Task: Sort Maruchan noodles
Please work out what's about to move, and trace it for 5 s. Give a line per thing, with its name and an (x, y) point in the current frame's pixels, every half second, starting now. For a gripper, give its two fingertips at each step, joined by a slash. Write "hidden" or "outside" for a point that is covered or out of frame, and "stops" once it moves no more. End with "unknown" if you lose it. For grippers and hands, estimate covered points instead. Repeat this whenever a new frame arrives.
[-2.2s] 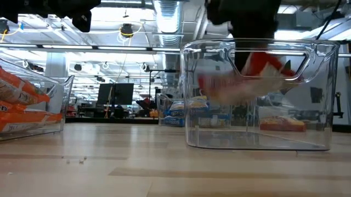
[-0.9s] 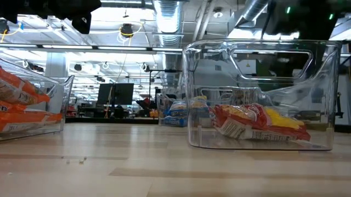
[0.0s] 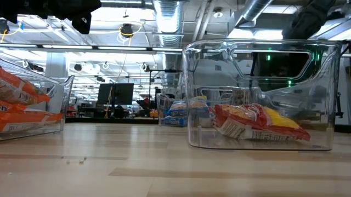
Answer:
red and yellow ramen packet: (259, 123) (256, 123) (253, 124) (252, 124) (252, 124) (252, 124) (252, 124) (251, 124) (249, 124) stops
red and yellow ramen packet: hidden hidden hidden hidden hidden hidden hidden hidden hidden (242, 8) (234, 25)
clear plastic bin: (262, 95) (259, 94) (257, 93) (256, 93) (256, 93) (256, 93) (256, 93) (255, 93) (253, 93) stops
robot's left gripper: (101, 4)/(101, 4) (101, 4)/(101, 4) (101, 4)/(101, 4) (101, 4)/(101, 4) (100, 7)/(100, 7) (100, 9)/(100, 9) stops
robot's right gripper: (292, 125)/(293, 125) (267, 55)/(267, 55) (238, 36)/(239, 38) (259, 23)/(263, 33) outside outside outside outside outside outside outside

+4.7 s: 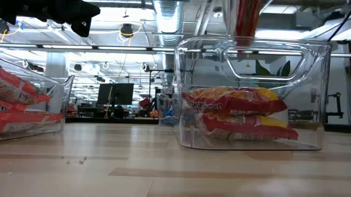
red and yellow ramen packet: (242, 8) (235, 49) (236, 86) stops
robot's left gripper: (100, 10)/(100, 10) (100, 11)/(100, 11) (101, 14)/(101, 14) (103, 15)/(103, 15) (102, 22)/(102, 22) (101, 21)/(101, 21) (87, 20)/(87, 20) (87, 32)/(87, 32) (85, 32)/(85, 32) (86, 36)/(86, 36) (84, 38)/(84, 38)
robot's right gripper: outside (229, 9)/(230, 13) (241, 25)/(243, 32) (246, 27)/(248, 34) (267, 33)/(267, 33) (269, 38)/(269, 38) (256, 41)/(256, 41) (254, 39)/(254, 40) (255, 42)/(255, 42) (264, 51)/(264, 51) (262, 62)/(261, 62)

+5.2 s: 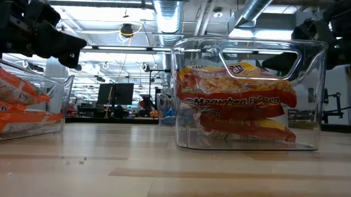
robot's left gripper: (84, 42)/(84, 42) (85, 46)/(85, 46) (85, 46)/(85, 46) (86, 47)/(86, 47) (87, 49)/(87, 49) (88, 50)/(88, 50) (88, 50)/(88, 50) (88, 50)/(88, 50) (82, 45)/(82, 45) stops
robot's right gripper: (263, 64)/(263, 65) (269, 86)/(269, 86) (271, 89)/(271, 90) (271, 89)/(271, 90) (272, 53)/(272, 54) stops

